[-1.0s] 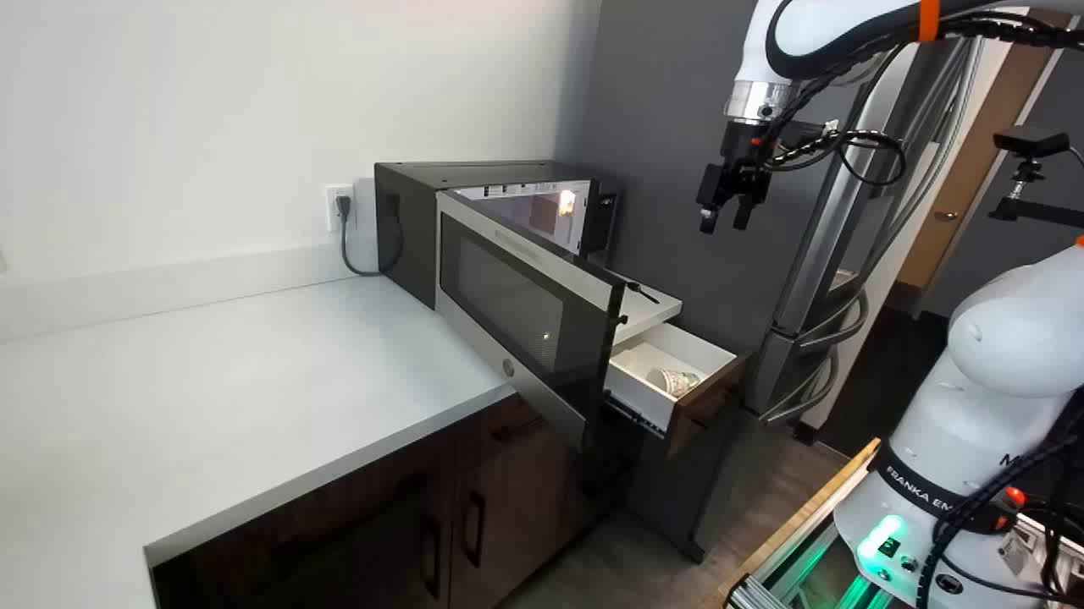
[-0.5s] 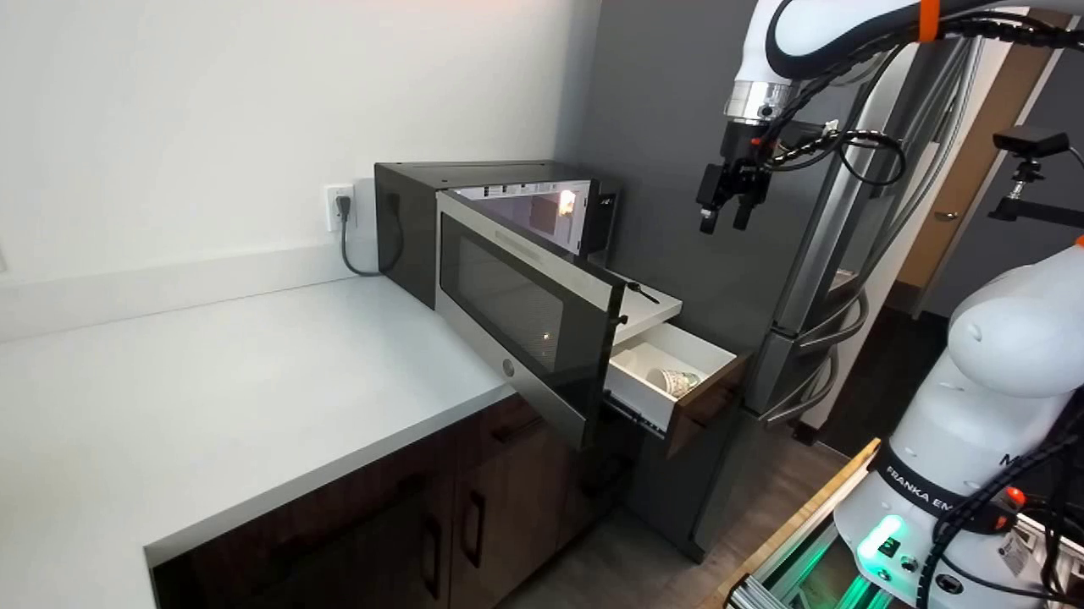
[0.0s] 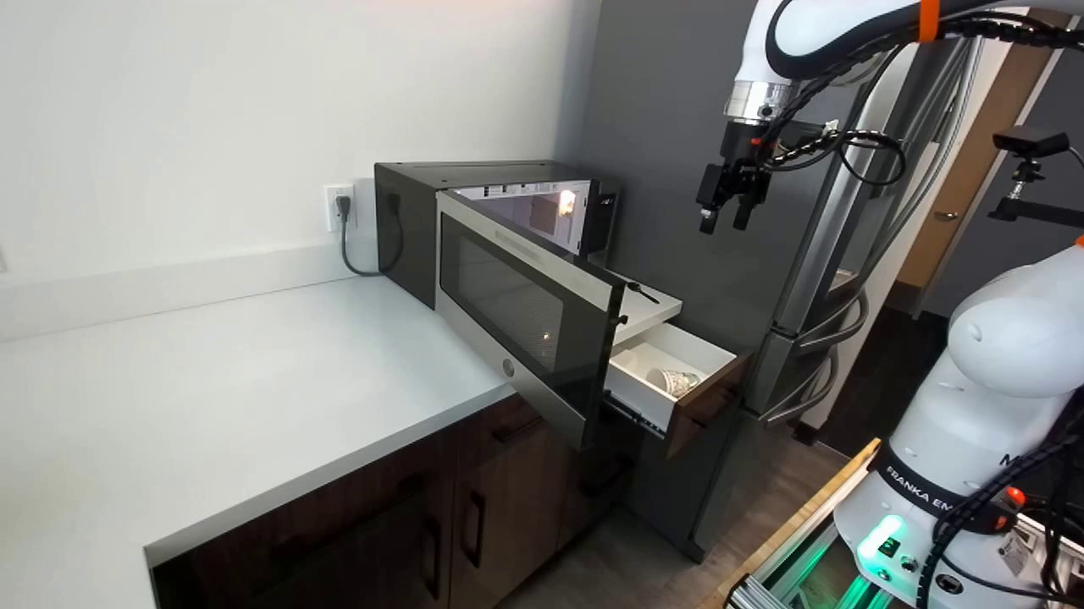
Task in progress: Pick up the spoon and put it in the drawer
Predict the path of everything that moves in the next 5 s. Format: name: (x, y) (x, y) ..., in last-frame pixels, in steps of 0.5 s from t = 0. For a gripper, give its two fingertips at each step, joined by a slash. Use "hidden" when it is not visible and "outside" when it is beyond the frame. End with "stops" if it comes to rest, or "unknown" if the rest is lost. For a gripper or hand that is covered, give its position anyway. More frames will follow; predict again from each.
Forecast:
gripper: (738, 229)/(708, 233) (729, 227)/(698, 231) (700, 230)/(669, 232) (682, 229)/(654, 233) (683, 239)/(657, 242) (681, 243)/(654, 244) (679, 260)/(652, 260) (673, 284)/(646, 284) (663, 295)/(638, 295) (655, 298)/(641, 298) (649, 298)/(647, 298)

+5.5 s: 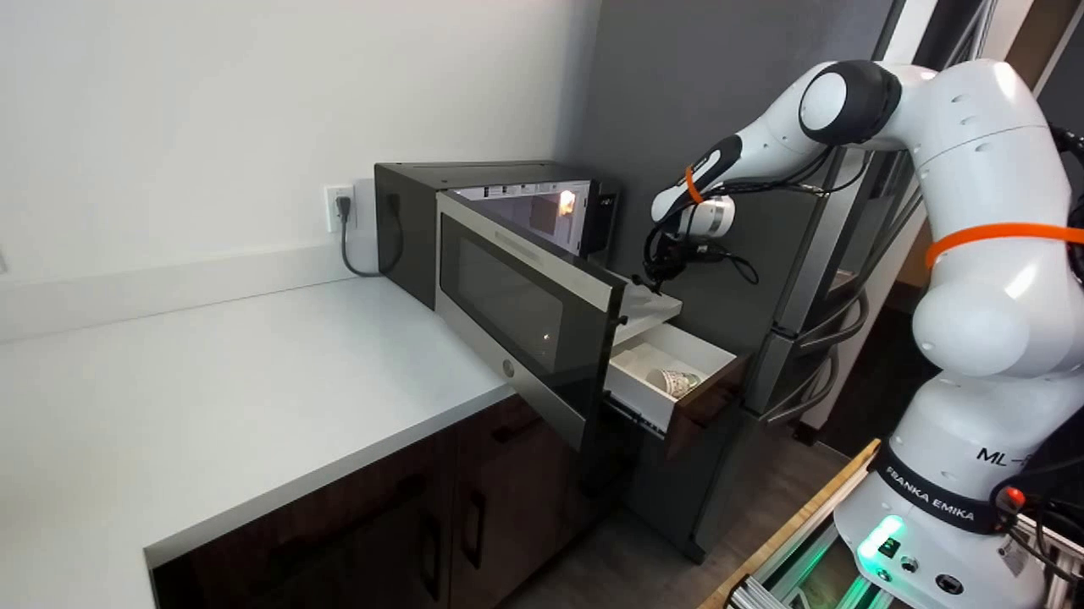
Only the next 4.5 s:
small black spoon: (647, 284) (662, 293) (677, 302) (691, 312) (690, 343) (689, 360) hidden hidden hidden hidden
gripper: (655, 291)/(653, 291) (694, 283)/(692, 283) (693, 318)/(691, 317) (691, 325)/(689, 325) (695, 356)/(693, 356) (689, 368)/(687, 368) (682, 359)/(673, 360) (682, 341)/(659, 343) (698, 299)/(670, 300) (683, 256)/(657, 265)

